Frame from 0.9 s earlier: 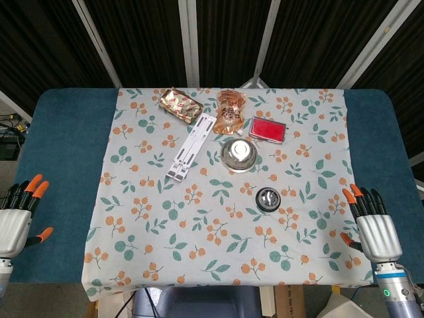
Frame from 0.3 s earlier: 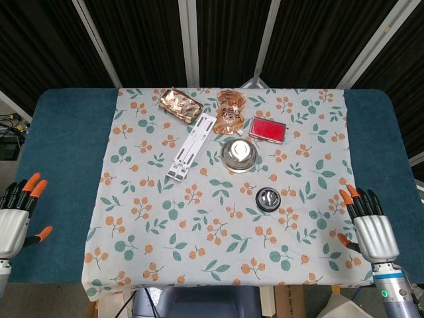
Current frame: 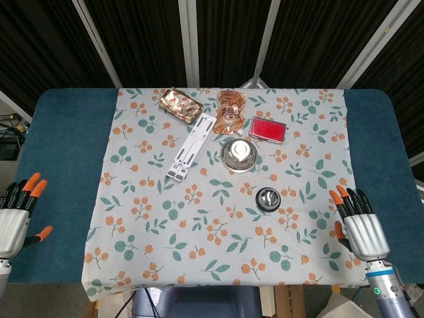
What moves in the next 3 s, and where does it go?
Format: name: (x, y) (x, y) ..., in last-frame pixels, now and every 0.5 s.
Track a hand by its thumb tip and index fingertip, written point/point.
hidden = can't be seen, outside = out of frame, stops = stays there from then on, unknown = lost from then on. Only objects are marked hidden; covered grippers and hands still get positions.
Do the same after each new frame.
right robot hand: (337, 223)/(331, 191) (316, 221)/(303, 187) (290, 222)/(276, 191) (284, 221)/(271, 192) (284, 221)/(272, 192) (284, 221)/(272, 193) (301, 195)/(295, 164)

